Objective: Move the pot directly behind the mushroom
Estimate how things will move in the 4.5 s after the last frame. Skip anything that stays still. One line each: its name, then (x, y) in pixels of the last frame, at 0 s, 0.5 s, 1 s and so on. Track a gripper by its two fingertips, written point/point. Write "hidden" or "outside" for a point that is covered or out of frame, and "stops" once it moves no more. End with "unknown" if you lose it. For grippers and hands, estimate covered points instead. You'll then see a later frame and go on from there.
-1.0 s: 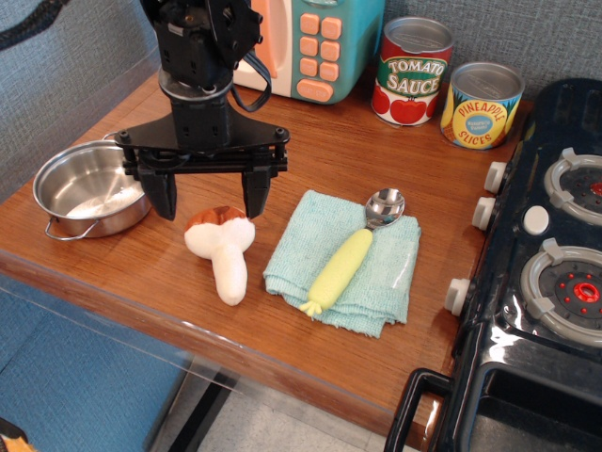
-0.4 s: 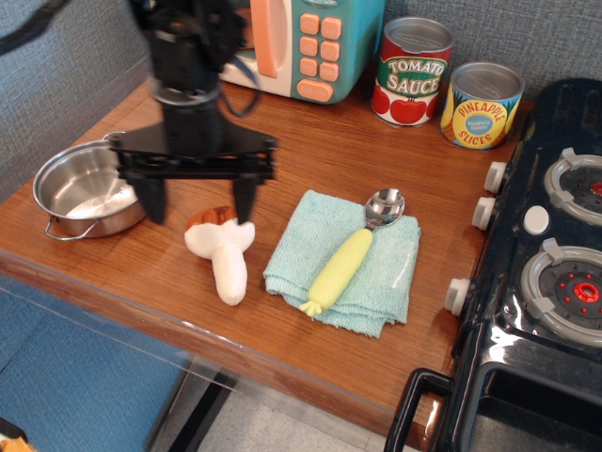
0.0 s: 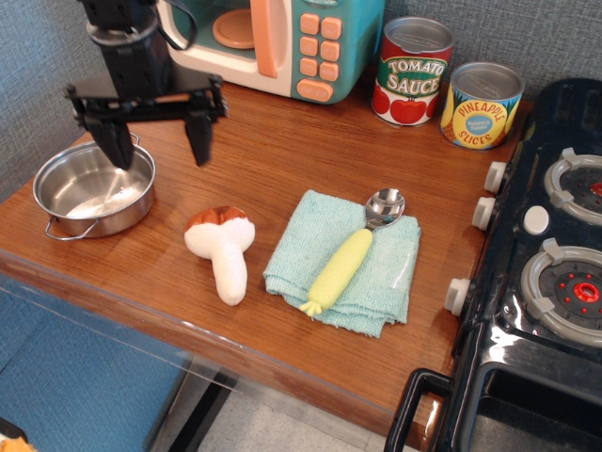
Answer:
small steel pot: (95, 188) (90, 190) (85, 191) (80, 192) (105, 166) (149, 141) (239, 149) (250, 144) (261, 146) (261, 146)
black robot gripper: (123, 169)/(202, 165) (125, 177)/(186, 175) (126, 184)/(169, 184) (128, 192)/(153, 194) (155, 166)/(174, 169) (199, 141)/(215, 144) (284, 152)/(298, 154) (294, 148)/(314, 150) (300, 130)/(345, 130) (290, 126)/(353, 128)

